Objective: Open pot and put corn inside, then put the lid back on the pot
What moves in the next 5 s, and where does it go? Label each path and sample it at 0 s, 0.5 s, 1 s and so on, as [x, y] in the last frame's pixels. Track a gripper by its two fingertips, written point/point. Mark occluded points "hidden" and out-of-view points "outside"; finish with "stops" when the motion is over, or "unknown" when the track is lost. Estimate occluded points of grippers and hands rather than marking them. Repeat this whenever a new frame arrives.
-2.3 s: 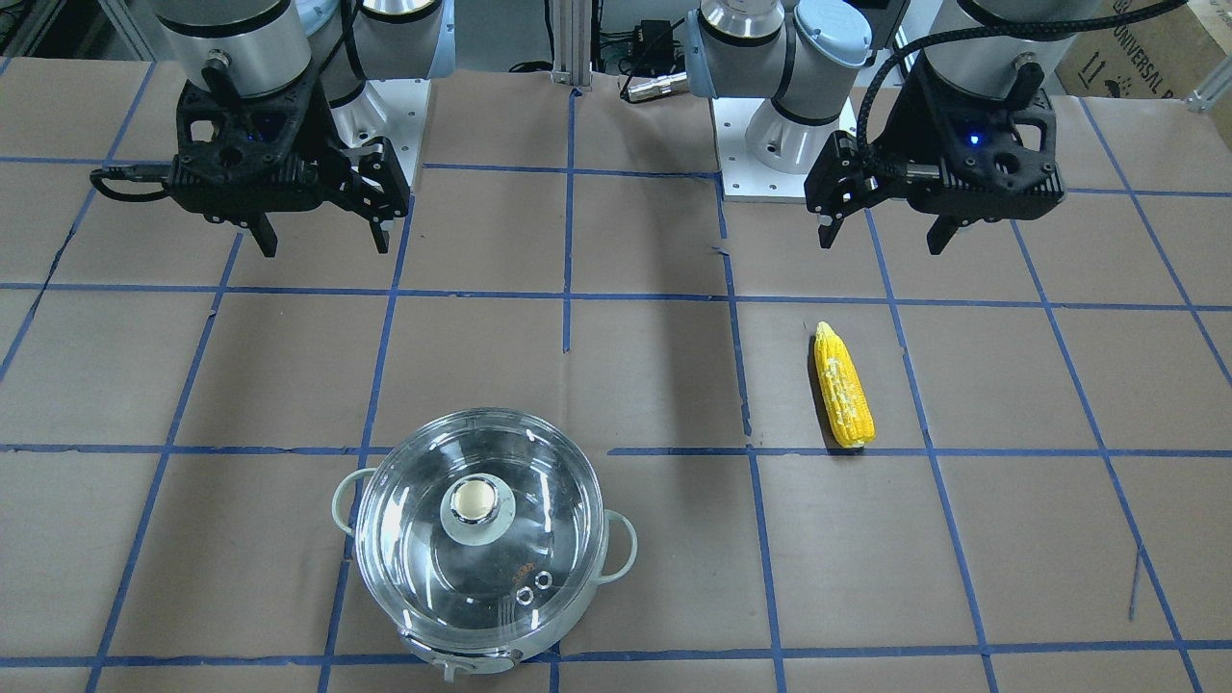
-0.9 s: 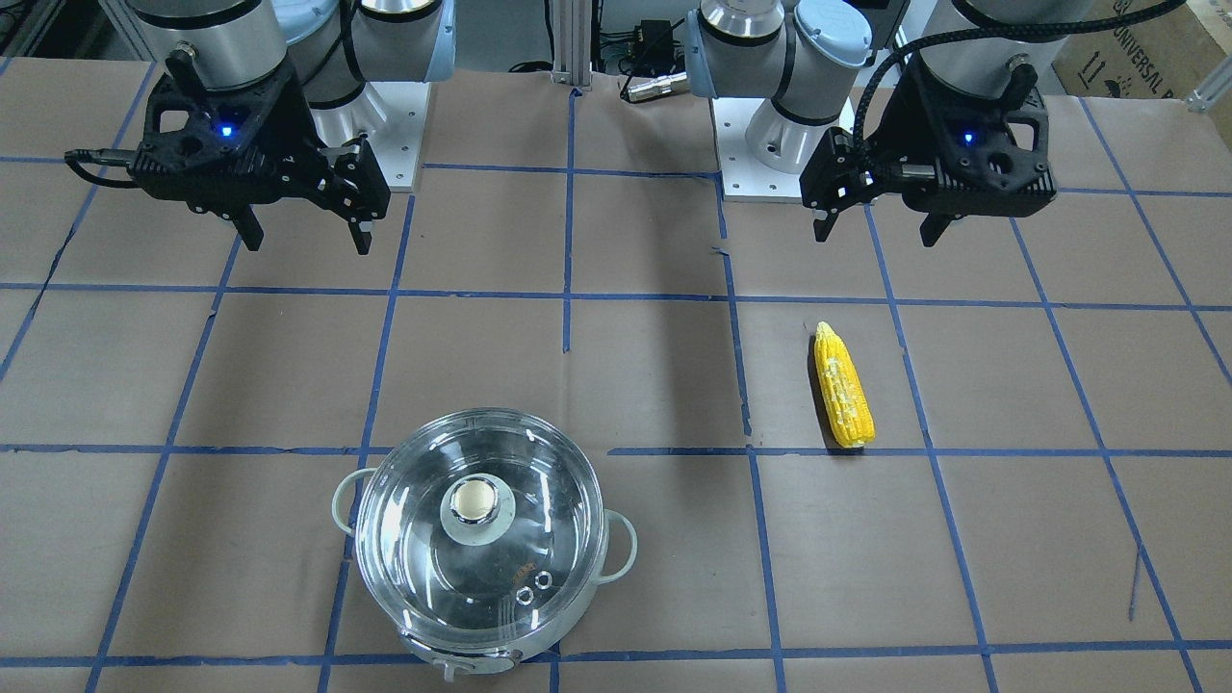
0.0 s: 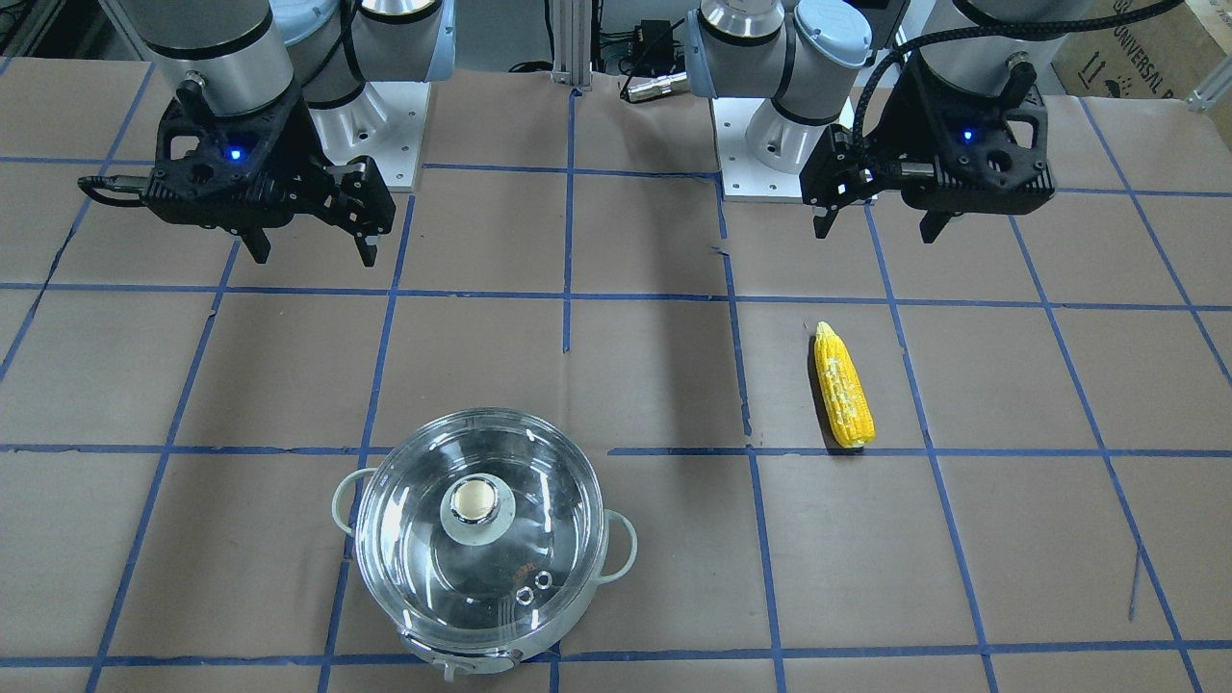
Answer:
glass pot lid: [477, 524] [477, 524] [477, 524] [477, 524] [477, 524] [477, 524] [477, 524] [477, 524] [364, 519] [222, 514] [107, 515]
robot's left gripper: [919, 237]/[822, 233] [920, 237]/[822, 233] [919, 240]/[822, 236] [917, 242]/[820, 238] [915, 242]/[819, 238] [914, 241]/[818, 237] [914, 241]/[818, 237] [915, 241]/[819, 237] [920, 225]/[824, 221] [945, 270]/[859, 269] [917, 361]/[844, 358]
robot's right gripper: [366, 262]/[268, 256] [415, 290]/[314, 289] [488, 397]/[391, 399] [505, 483]/[412, 489] [506, 501]/[417, 513] [507, 503]/[419, 515] [505, 501]/[422, 513] [489, 508]/[441, 516] [476, 494]/[421, 504] [311, 463]/[243, 476] [94, 481]/[23, 488]

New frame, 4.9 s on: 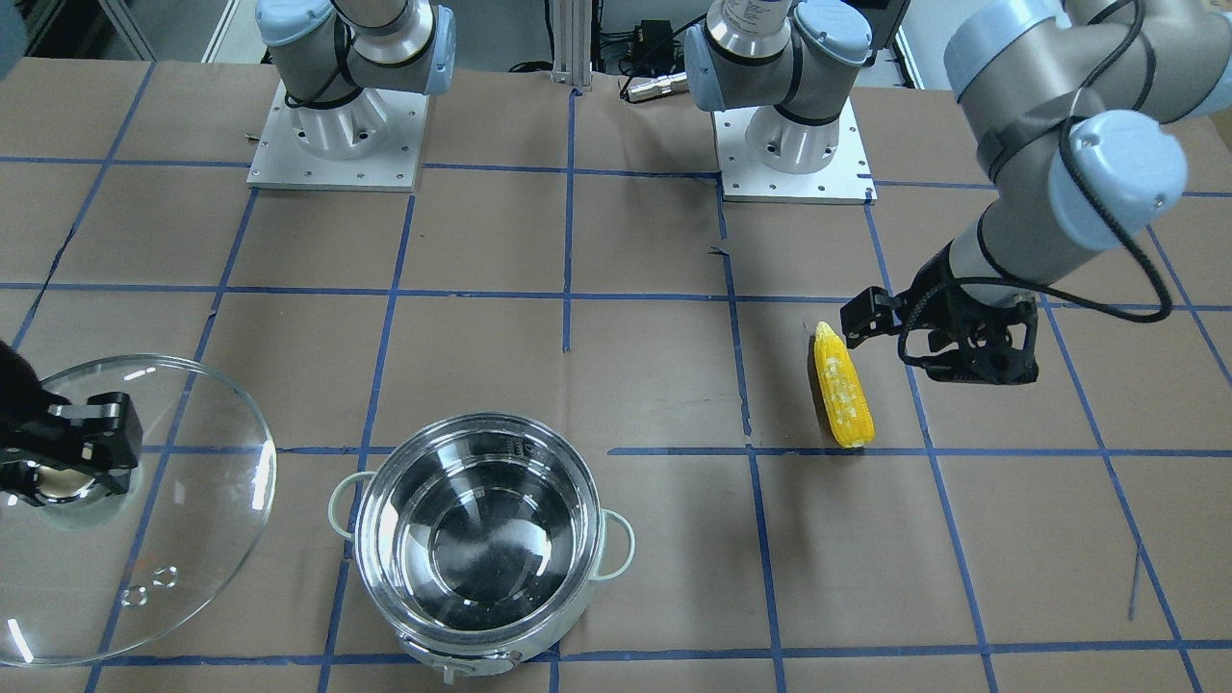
glass pot lid: [112, 510] [93, 534] [73, 558] [72, 558] [72, 560] [72, 563] [73, 567] [77, 567] [83, 566] [89, 564] [172, 549]
yellow corn cob: [843, 387] [843, 387] [843, 387] [846, 390] [806, 402] [732, 423] [658, 444] [600, 472] [550, 504] [500, 536] [506, 539]
robot's left gripper: [926, 344]/[851, 341] [898, 393]/[831, 390] [881, 401]/[821, 398] [865, 405]/[823, 403] [857, 416]/[837, 415] [828, 430]/[805, 432] [709, 463]/[682, 467] [579, 499]/[551, 503] [528, 538]/[503, 541] [555, 536]/[471, 544] [624, 523]/[531, 530]
robot's right gripper: [119, 476]/[47, 486] [69, 512]/[6, 517] [60, 540]/outside [56, 541]/outside [60, 541]/outside [62, 544]/[2, 548] [62, 548]/[1, 552] [64, 548]/[4, 552] [66, 548]/[6, 552] [72, 546]/[10, 550] [161, 526]/[96, 532]

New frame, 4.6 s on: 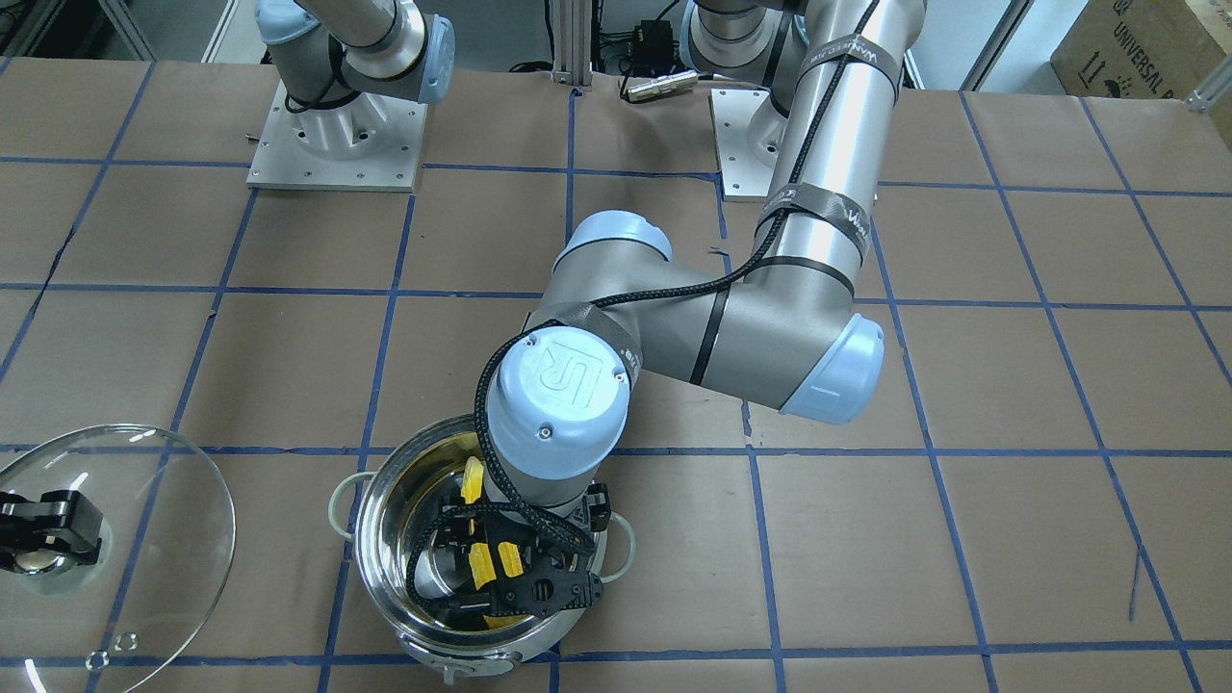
glass pot lid: [90, 564] [194, 546] [321, 532] [438, 522] [463, 524] [472, 526] [480, 529] stops
yellow corn cob: [489, 543] [511, 538] [514, 537] stops
robot's left gripper: [561, 535]/[473, 543] [654, 515]/[560, 519] [791, 430]/[697, 426] [853, 334]/[757, 327] [885, 297]/[786, 290] [888, 303]/[792, 293] [909, 300]/[813, 296] stops
robot's right gripper: [80, 544]/[17, 549] [192, 522]/[128, 527] [358, 519]/[299, 520] [450, 505]/[396, 505] [472, 507]/[421, 506] [494, 512]/[444, 511] [496, 516]/[447, 515] [495, 515]/[445, 515] [498, 508]/[449, 508] stops

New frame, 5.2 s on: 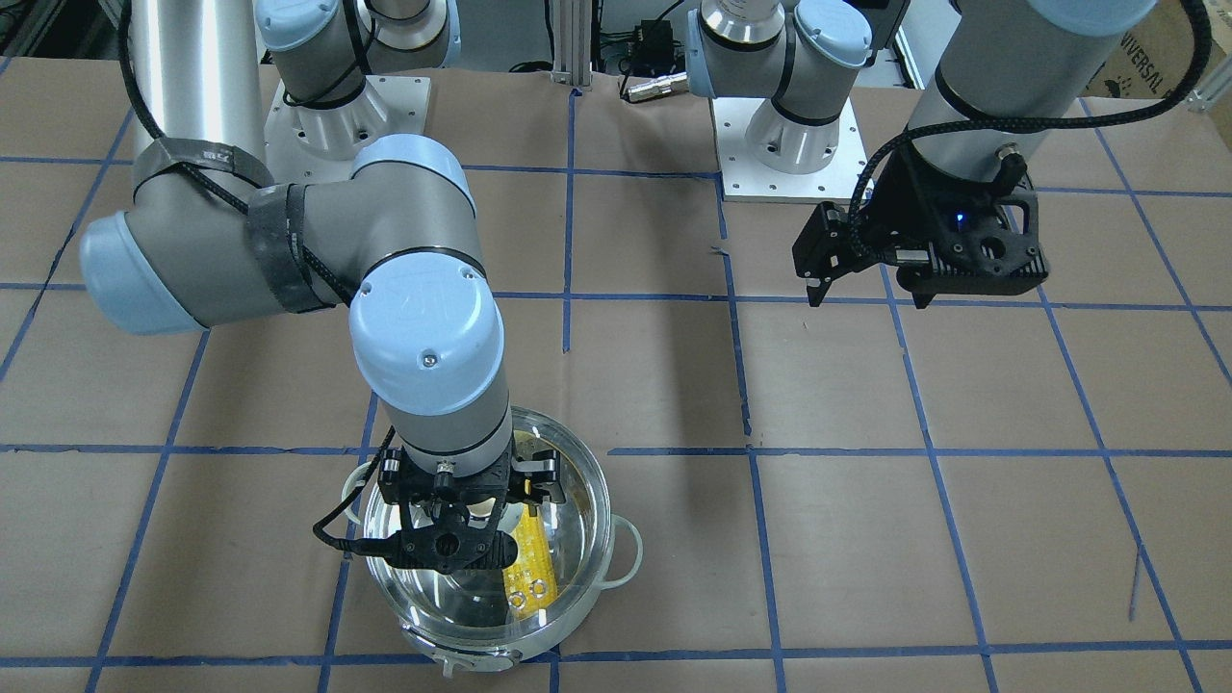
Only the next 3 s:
robot's right gripper: [515, 507]/[429, 504] [444, 485]/[345, 475] [338, 384]/[233, 370] [328, 273]/[227, 269] [334, 256]/[232, 258] [335, 265]/[233, 267] [341, 280]/[240, 283]

